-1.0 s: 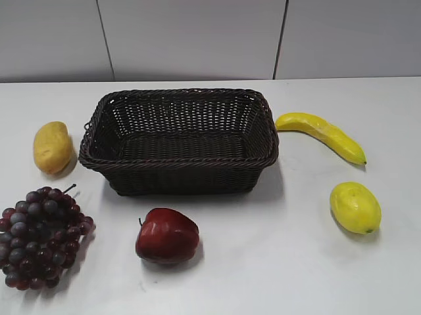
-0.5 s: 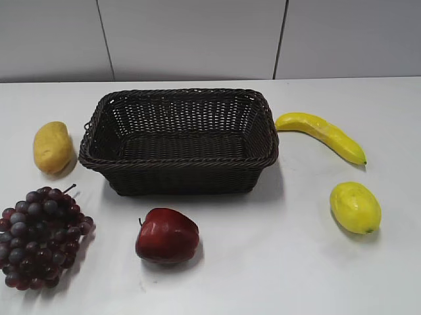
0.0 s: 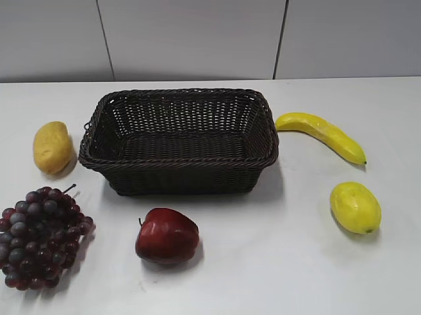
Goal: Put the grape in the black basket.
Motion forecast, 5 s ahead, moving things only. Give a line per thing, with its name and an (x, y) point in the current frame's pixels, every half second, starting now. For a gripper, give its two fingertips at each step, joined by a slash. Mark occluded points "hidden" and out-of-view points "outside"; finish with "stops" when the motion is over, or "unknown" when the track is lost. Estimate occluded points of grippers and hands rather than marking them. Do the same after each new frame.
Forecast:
bunch of purple grapes: (41, 238) (41, 238) (41, 238) (41, 237) (28, 212) (15, 187) (3, 92) (61, 46) (144, 66) (169, 108) (172, 133)
robot's left gripper: outside outside outside outside/(36, 241) (19, 236)/(40, 237) (4, 221)/(24, 221) outside outside (148, 33)/(167, 33) (166, 100)/(182, 101) (151, 77)/(185, 78)

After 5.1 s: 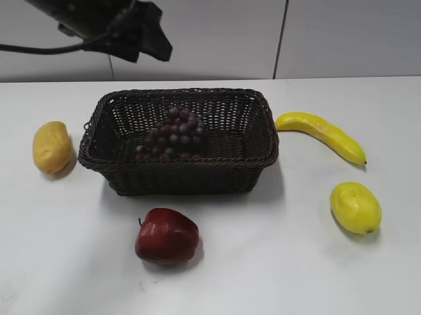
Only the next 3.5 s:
robot's left gripper: (138, 56)/(174, 59) outside/(38, 16) outside outside stops

